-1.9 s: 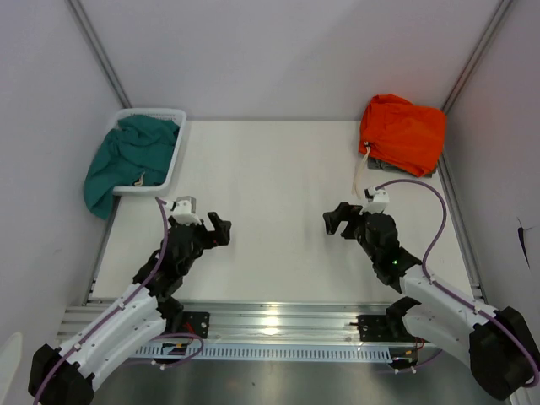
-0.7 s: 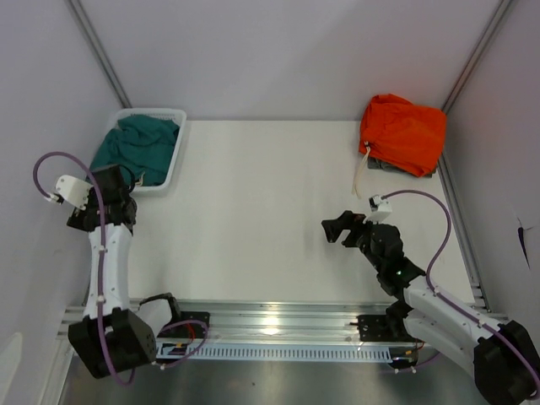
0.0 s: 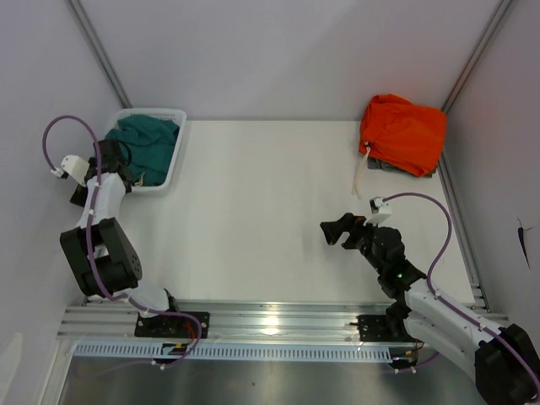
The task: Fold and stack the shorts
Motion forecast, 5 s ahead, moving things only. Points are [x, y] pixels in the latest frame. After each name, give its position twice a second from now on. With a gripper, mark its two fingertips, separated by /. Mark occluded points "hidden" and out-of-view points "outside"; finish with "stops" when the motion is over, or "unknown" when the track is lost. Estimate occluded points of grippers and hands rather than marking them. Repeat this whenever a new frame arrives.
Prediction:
teal shorts: [132, 159] [132, 159] [134, 159] [134, 159] [136, 156] [143, 144] [174, 144] [231, 157] [310, 160] [294, 198] [280, 221]
robot's left gripper: [96, 212]/[107, 187] [104, 195]/[107, 186] [104, 195]/[108, 185] [102, 198]/[109, 181] [104, 187]/[104, 187] [138, 130]/[138, 130] [123, 85]/[123, 85] [232, 123]/[232, 123] [308, 102]/[308, 102] [253, 178]/[255, 178] [228, 223]/[256, 229]
robot's right gripper: [322, 223]/[343, 224] [322, 224]/[344, 224] [322, 225]/[344, 227] [320, 229]/[342, 230] [320, 230]/[342, 231] [319, 229]/[341, 230] [320, 226]/[342, 226] [311, 213]/[331, 204] [327, 196]/[349, 193] [334, 199]/[356, 199] [325, 207]/[347, 207]

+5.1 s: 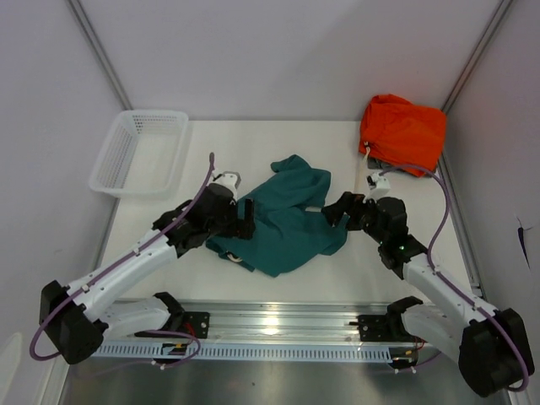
teal shorts: [278, 224] [277, 223] [277, 223] [277, 223] [277, 223] [277, 223] [277, 222] [276, 222] [274, 221] [271, 210] [262, 174]
robot's left gripper: [224, 222]/[253, 226] [185, 231]/[212, 220] [182, 250]/[202, 232] [181, 246]/[193, 232] [184, 249]/[194, 235] [187, 245]/[197, 232] [190, 238]/[199, 227] [199, 229]/[199, 229] [189, 215]/[189, 215] [188, 216]/[188, 216] [170, 146]/[170, 146]
robot's right gripper: [322, 209]/[344, 209] [314, 204]/[335, 205] [307, 184]/[328, 187] [306, 185]/[326, 189] [306, 182]/[325, 187] [305, 182]/[324, 186] [306, 181]/[323, 185] [308, 177]/[326, 183] [299, 148]/[316, 151] [290, 160]/[294, 160] [312, 113]/[312, 113]

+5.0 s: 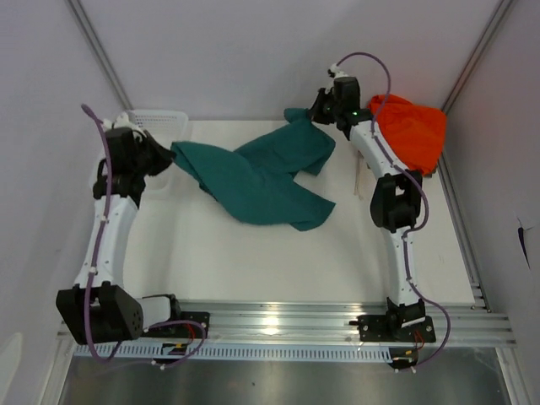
teal shorts: [262, 174] [256, 179] [257, 205] [256, 212] [257, 222] [257, 224] [257, 224] [255, 221] [246, 212] [232, 200] [221, 202]
robot's left gripper: [173, 154]/[173, 154] [168, 149]/[168, 149] [188, 182]/[188, 182] [175, 194]/[184, 193] [149, 180]/[183, 173] [198, 181]/[225, 173] [218, 194]/[235, 182] [228, 188]/[228, 188] [212, 171]/[212, 171] [186, 164]/[186, 164] [165, 180]/[165, 180]
robot's right gripper: [308, 116]/[308, 116] [338, 149]/[338, 149] [300, 229]/[300, 229] [298, 250]/[313, 247] [307, 193]/[324, 194] [294, 191]/[310, 190] [301, 192]/[317, 191] [307, 192]/[322, 193] [317, 199]/[332, 202] [311, 207]/[326, 213] [300, 208]/[315, 206]

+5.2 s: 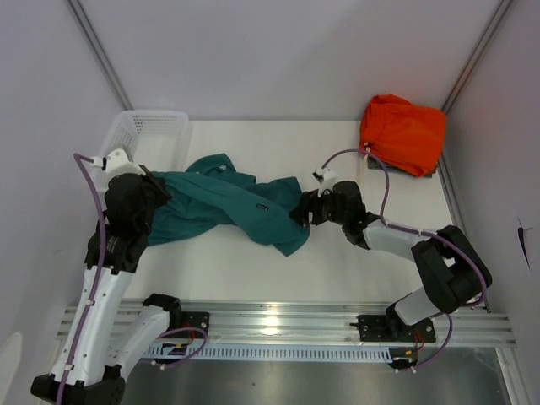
teal shorts: [218, 204] [198, 205] [196, 205] [195, 206] [195, 206] [193, 199] [196, 176] [206, 150] [202, 162] [236, 162] [250, 153]
robot's left gripper: [160, 179]/[160, 179] [134, 152]/[134, 152] [136, 152]/[136, 152] [137, 152]/[137, 152] [137, 154]/[137, 154] [140, 153]/[140, 153] [149, 108]/[149, 108] [147, 86]/[147, 86] [101, 73]/[101, 73] [165, 66]/[165, 66] [156, 70]/[156, 70]
robot's right gripper: [290, 214]/[305, 208] [263, 238]/[268, 230] [258, 274]/[267, 265] [225, 273]/[239, 261] [225, 271]/[239, 261] [246, 262]/[246, 262] [295, 183]/[295, 183] [313, 153]/[313, 153] [327, 137]/[327, 137] [334, 103]/[334, 103] [340, 105]/[340, 105]

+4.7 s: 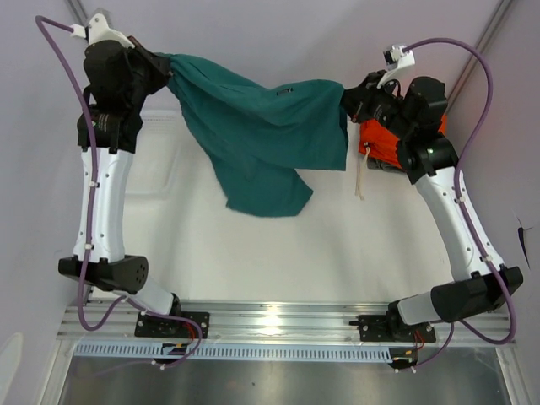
teal shorts: [263, 135] [238, 170] [229, 204] [247, 224] [256, 216] [261, 204] [264, 196] stops
robot's left gripper: [166, 59]/[166, 59] [135, 88]/[135, 88] [128, 103]/[128, 103] [203, 135]/[203, 135] [232, 124]/[232, 124] [223, 116]/[244, 105] [211, 124]/[235, 113] [194, 166]/[220, 156] [179, 192]/[205, 180] stops
robot's right gripper: [338, 93]/[338, 93] [358, 126]/[358, 126] [357, 143]/[357, 143] [336, 165]/[336, 165] [338, 156]/[338, 156] [340, 137]/[355, 144] [331, 142]/[349, 147] [265, 229]/[281, 217] [260, 297]/[272, 276] [239, 295]/[253, 276] [252, 277]/[263, 265]

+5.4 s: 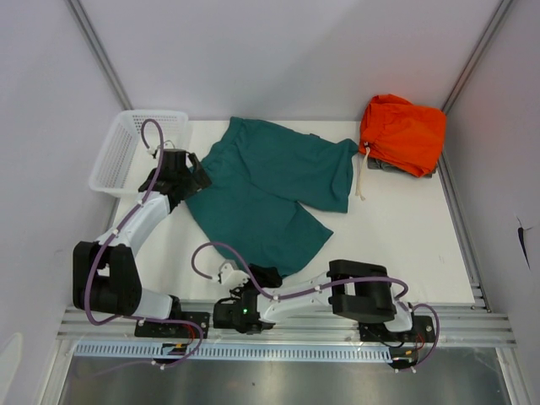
teal shorts: [265, 195] [265, 195] [265, 195] [265, 195] [266, 195] [271, 201] [276, 208] stops
robot's left gripper: [180, 194]/[205, 181] [180, 194]/[205, 180] [179, 193]/[204, 180] [174, 200]/[197, 185] [173, 205]/[195, 189] [178, 207]/[199, 191] [180, 213]/[199, 197] [180, 217]/[196, 201] [182, 223]/[194, 210] [185, 217]/[188, 211] [185, 213]/[185, 213]
robot's right gripper: [264, 279]/[274, 268] [260, 293]/[272, 279] [254, 300]/[262, 289] [257, 298]/[264, 288] [264, 292]/[264, 292] [280, 303]/[280, 303] [295, 312]/[295, 312] [304, 313]/[304, 313] stops

